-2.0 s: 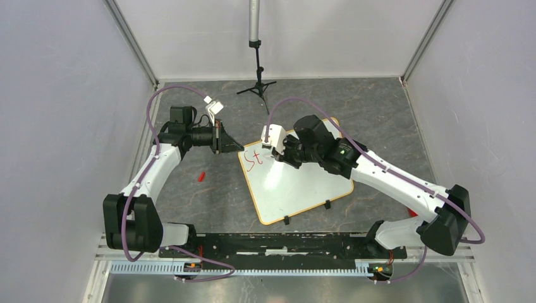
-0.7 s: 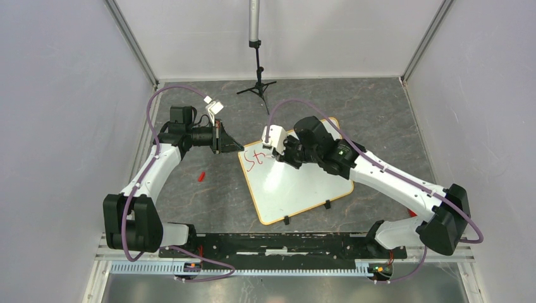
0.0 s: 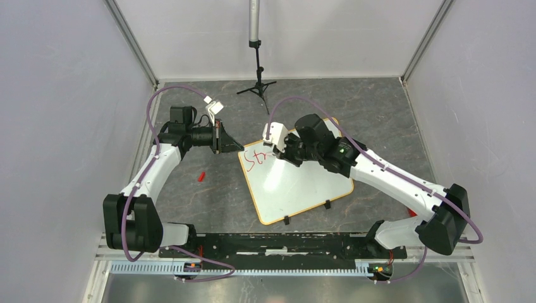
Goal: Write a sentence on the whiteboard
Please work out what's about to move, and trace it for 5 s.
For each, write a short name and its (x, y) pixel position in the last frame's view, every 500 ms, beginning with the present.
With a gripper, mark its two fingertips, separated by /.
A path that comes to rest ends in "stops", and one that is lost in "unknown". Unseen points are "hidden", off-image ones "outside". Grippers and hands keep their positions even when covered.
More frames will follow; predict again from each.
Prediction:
red marker pen: (278, 155) (283, 152) (284, 152) (284, 152) (285, 152) (285, 152) (287, 152) (288, 152) stops
robot's right gripper: (279, 154)/(279, 152) (280, 151)/(281, 149) (282, 151)/(283, 149) (282, 153)/(282, 152) (286, 155)/(286, 154) (286, 150)/(286, 149) (283, 149)/(283, 148) (283, 151)/(283, 150) (290, 151)/(290, 150) stops

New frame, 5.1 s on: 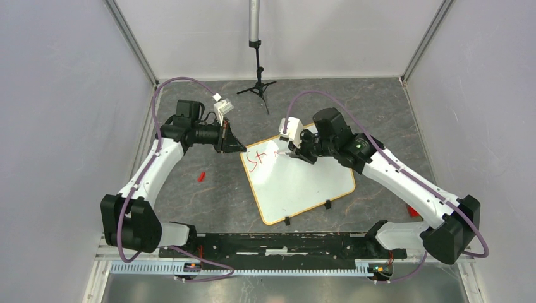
red marker pen: (291, 154) (291, 153) (291, 151) (292, 152) (294, 153) (293, 151) (293, 150) (296, 148) stops
robot's right gripper: (291, 153)/(292, 152) (291, 151)/(291, 150) (291, 149)/(291, 148) (292, 151)/(293, 150) (292, 153)/(293, 152) (292, 148)/(292, 147) (293, 147)/(293, 146) (296, 151)/(296, 149) (299, 144)/(300, 142) stops

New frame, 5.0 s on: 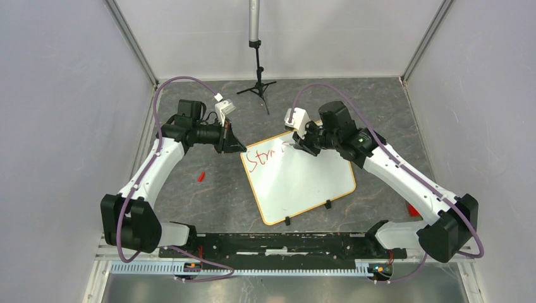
red marker pen: (297, 146) (300, 151) (300, 146) (300, 147) (301, 155) (302, 151) (304, 148) (306, 146) (305, 145) (304, 147) (307, 151)
robot's right gripper: (296, 144)/(296, 143) (298, 148)/(299, 147) (299, 143)/(299, 141) (299, 143)/(300, 142) (298, 157)/(298, 156) (299, 149)/(299, 148) (301, 147)/(302, 146) (305, 145)/(305, 143) (303, 143)/(304, 141) (301, 144)/(301, 143) (306, 150)/(306, 149)

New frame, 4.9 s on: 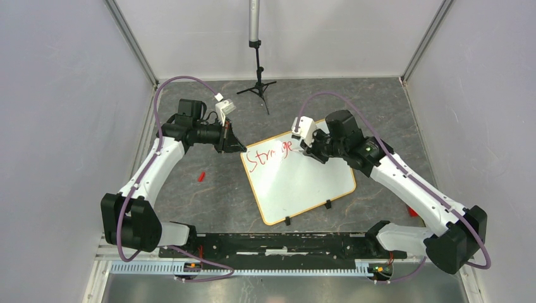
red marker pen: (307, 152) (307, 142) (307, 143) (310, 151) (310, 149) (310, 143) (311, 145) (316, 143) (321, 142) stops
robot's right gripper: (305, 150)/(306, 149) (305, 141)/(305, 139) (305, 141)/(305, 140) (308, 151)/(308, 150) (307, 147)/(307, 146) (309, 141)/(309, 140) (305, 143)/(305, 142) (309, 141)/(309, 140) (322, 140)/(322, 139) (319, 142)/(319, 141) (317, 144)/(317, 143)

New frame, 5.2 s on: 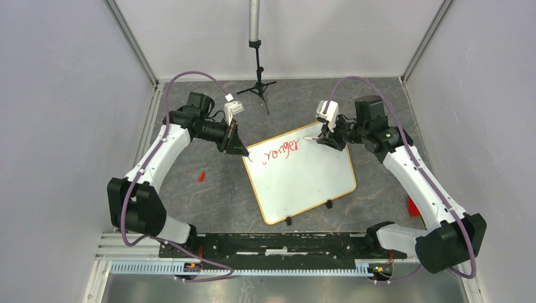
red marker pen: (320, 140) (322, 139) (323, 138) (325, 138) (327, 133) (325, 132) (327, 143) (329, 140) (329, 134) (329, 137) (331, 144)
robot's right gripper: (318, 139)/(318, 137) (319, 137)/(319, 136) (321, 137)/(322, 136) (325, 137)/(325, 136) (325, 134)/(325, 132) (323, 130)/(324, 129) (325, 140)/(326, 138) (328, 144)/(329, 143) (327, 131)/(328, 130) (327, 134)/(328, 133) (329, 146)/(330, 145)

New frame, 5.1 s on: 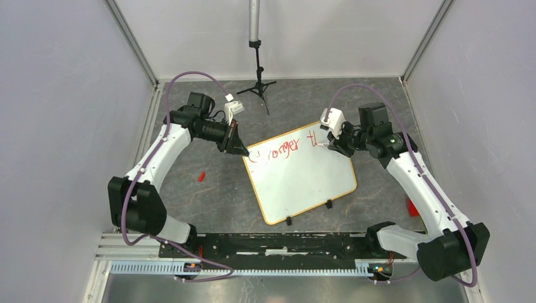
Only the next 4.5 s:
red marker pen: (332, 146) (331, 140) (332, 138) (334, 143) (335, 140) (336, 134) (336, 136) (335, 139) (335, 141) (338, 136)
robot's right gripper: (329, 145)/(330, 144) (328, 139)/(328, 137) (329, 137)/(330, 136) (332, 141)/(332, 140) (334, 137)/(334, 135) (335, 134)/(335, 132) (333, 134)/(334, 132) (331, 137)/(332, 136) (333, 140)/(334, 139) (335, 135)/(336, 134)

